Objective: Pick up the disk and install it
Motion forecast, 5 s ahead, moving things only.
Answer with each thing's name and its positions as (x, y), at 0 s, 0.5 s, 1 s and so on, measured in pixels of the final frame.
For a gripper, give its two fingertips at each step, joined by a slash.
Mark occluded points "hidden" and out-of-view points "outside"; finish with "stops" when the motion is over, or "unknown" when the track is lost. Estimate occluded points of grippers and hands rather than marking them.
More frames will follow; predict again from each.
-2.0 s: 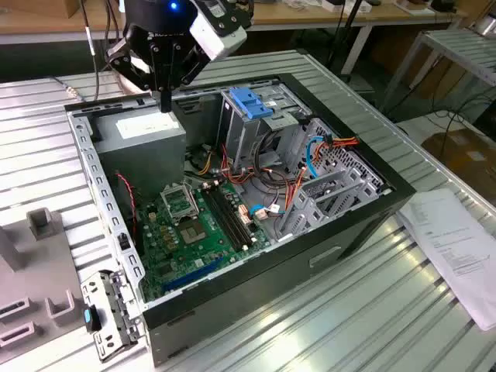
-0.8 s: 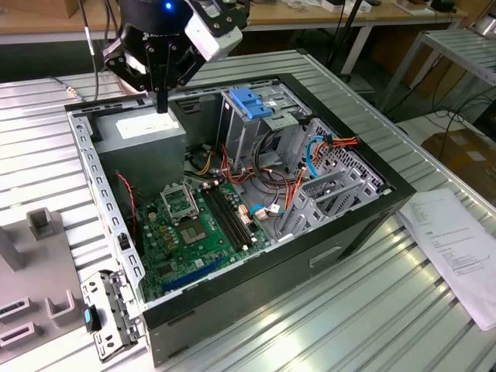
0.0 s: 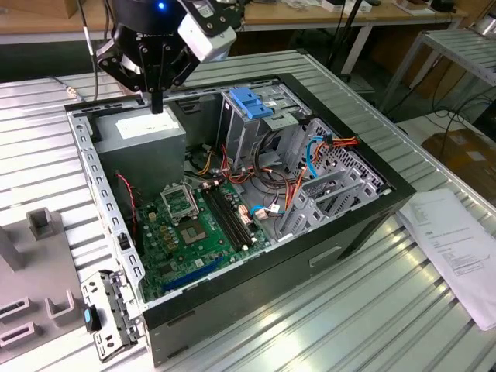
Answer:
gripper: (159, 113)/(158, 113) (155, 114)/(155, 114) (152, 114)/(151, 114) (149, 115)/(148, 115) (146, 115)/(146, 115) (143, 116)/(143, 116) (140, 117)/(139, 117) (137, 117)/(136, 117) (134, 118)/(134, 118) (132, 118)/(131, 118) (130, 119)/(129, 119)

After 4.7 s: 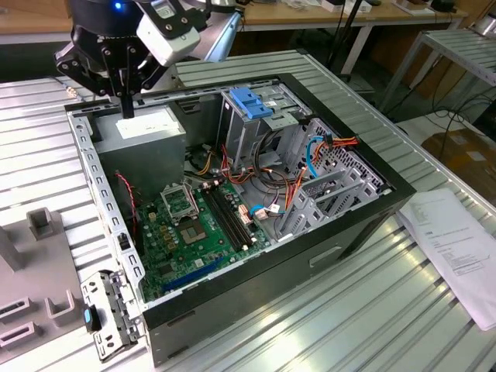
gripper: (131, 118)/(130, 118) (128, 119)/(128, 119) (126, 119)/(126, 120) (124, 120)/(123, 120) (123, 120)/(122, 120) (123, 120)/(122, 120) (122, 120)/(121, 120) (119, 121)/(119, 121) (117, 122)/(116, 122) (114, 122)/(114, 122) (112, 123)/(111, 123)

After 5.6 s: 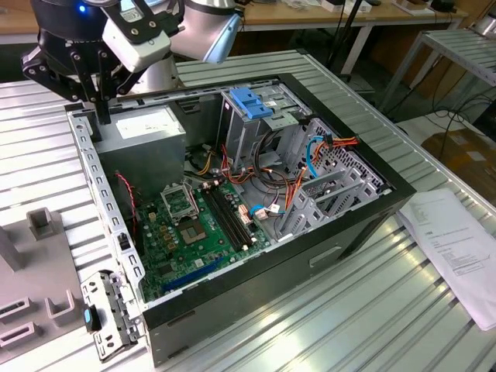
gripper: (109, 124)/(108, 124) (105, 125)/(104, 126) (100, 127)/(100, 127) (97, 128)/(97, 128) (93, 129)/(93, 129) (91, 130)/(90, 130) (87, 131)/(87, 131) (82, 132)/(82, 132) (74, 134)/(74, 134) (63, 137)/(62, 137) (51, 140)/(50, 140)

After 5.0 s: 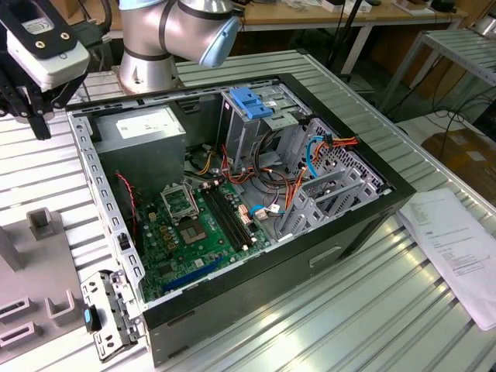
gripper: (51, 140)/(50, 140) (39, 143)/(39, 143) (29, 145)/(28, 146) (22, 147)/(21, 147) (14, 149)/(13, 149) (6, 151)/(6, 151) outside outside outside outside outside

